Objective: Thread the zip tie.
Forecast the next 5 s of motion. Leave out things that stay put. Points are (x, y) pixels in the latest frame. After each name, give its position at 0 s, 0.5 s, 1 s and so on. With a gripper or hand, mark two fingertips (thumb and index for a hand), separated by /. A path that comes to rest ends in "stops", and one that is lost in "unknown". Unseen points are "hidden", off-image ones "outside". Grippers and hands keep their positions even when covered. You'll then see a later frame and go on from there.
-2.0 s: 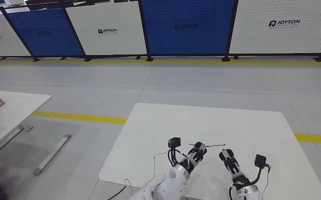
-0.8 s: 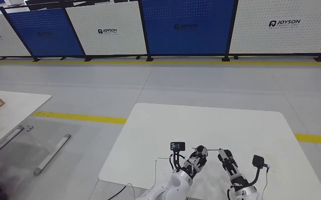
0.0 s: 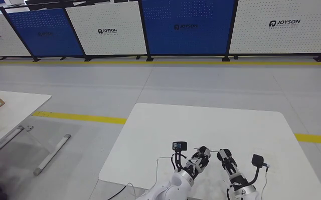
black zip tie: (211, 151) (211, 151) (211, 151) (212, 151) (212, 151) (212, 149) (209, 147) (206, 144) (208, 145) stops
robot's left gripper: (209, 148)/(209, 148) (209, 149)/(209, 149) (208, 149)/(209, 149) (208, 148)/(208, 148) (201, 147)/(213, 146) (199, 146)/(211, 145) (206, 146)/(206, 146) (199, 140)/(199, 140) (200, 139)/(200, 139) (202, 141)/(202, 141) (203, 140)/(203, 140)
robot's right gripper: (220, 149)/(220, 149) (219, 149)/(219, 149) (217, 149)/(221, 152) (220, 150)/(220, 150) (221, 150)/(221, 150) (221, 150)/(221, 150) (219, 151)/(219, 151) (217, 153)/(225, 158) (215, 154)/(227, 158) (212, 154)/(230, 156) (208, 155)/(227, 155)

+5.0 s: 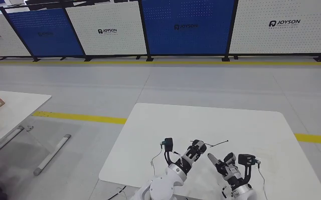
black zip tie: (210, 144) (211, 145) (214, 148) (214, 149) (213, 149) (215, 149) (214, 150) (212, 151) (210, 152) stops
robot's left gripper: (203, 140)/(203, 140) (204, 141)/(204, 141) (206, 144)/(206, 144) (207, 145)/(207, 145) (207, 145)/(207, 145) (210, 146)/(210, 145) (211, 146)/(211, 146) (211, 148)/(212, 148) (211, 149)/(211, 149) (209, 146)/(209, 146) (208, 146)/(208, 145)
robot's right gripper: (208, 155)/(227, 155) (207, 153)/(221, 152) (207, 151)/(217, 150) (209, 150)/(214, 149) (210, 150)/(212, 149) (210, 150)/(210, 150) (209, 150)/(209, 150) (208, 151)/(208, 151) (208, 151)/(208, 151) (205, 151)/(212, 150) (204, 151)/(213, 150)

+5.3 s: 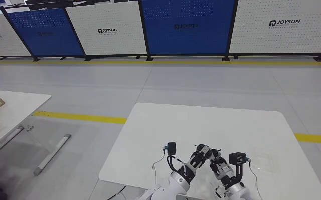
black zip tie: (209, 149) (207, 147) (206, 147) (206, 146) (205, 146) (203, 145) (206, 147) (203, 144) (196, 139) (200, 143) (204, 146)
robot's left gripper: (208, 145)/(208, 145) (205, 143)/(205, 143) (205, 143)/(205, 143) (204, 143)/(204, 143) (204, 142)/(204, 142) (202, 141)/(202, 141) (205, 144)/(205, 143) (202, 140)/(202, 140) (194, 136)/(194, 136) (197, 138)/(197, 138) (203, 142)/(203, 142)
robot's right gripper: (208, 150)/(208, 150) (207, 151)/(207, 151) (205, 151)/(210, 151) (208, 151)/(208, 151) (207, 151)/(207, 151) (206, 151)/(207, 151) (200, 153)/(214, 151) (197, 154)/(208, 153) stops

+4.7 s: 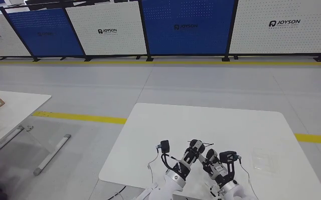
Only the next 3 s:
black zip tie: (202, 144) (206, 147) (207, 148) (207, 148) (204, 148) (193, 144) (181, 138)
robot's left gripper: (201, 140)/(201, 140) (205, 143)/(205, 143) (206, 144)/(206, 144) (206, 144)/(206, 144) (206, 143)/(206, 143) (199, 139)/(199, 139) (179, 135)/(179, 135)
robot's right gripper: (195, 154)/(209, 151) (196, 152)/(207, 150) (198, 151)/(207, 149) (203, 150)/(203, 150) (201, 151)/(201, 151) (207, 150)/(213, 150) (248, 149)/(259, 151)

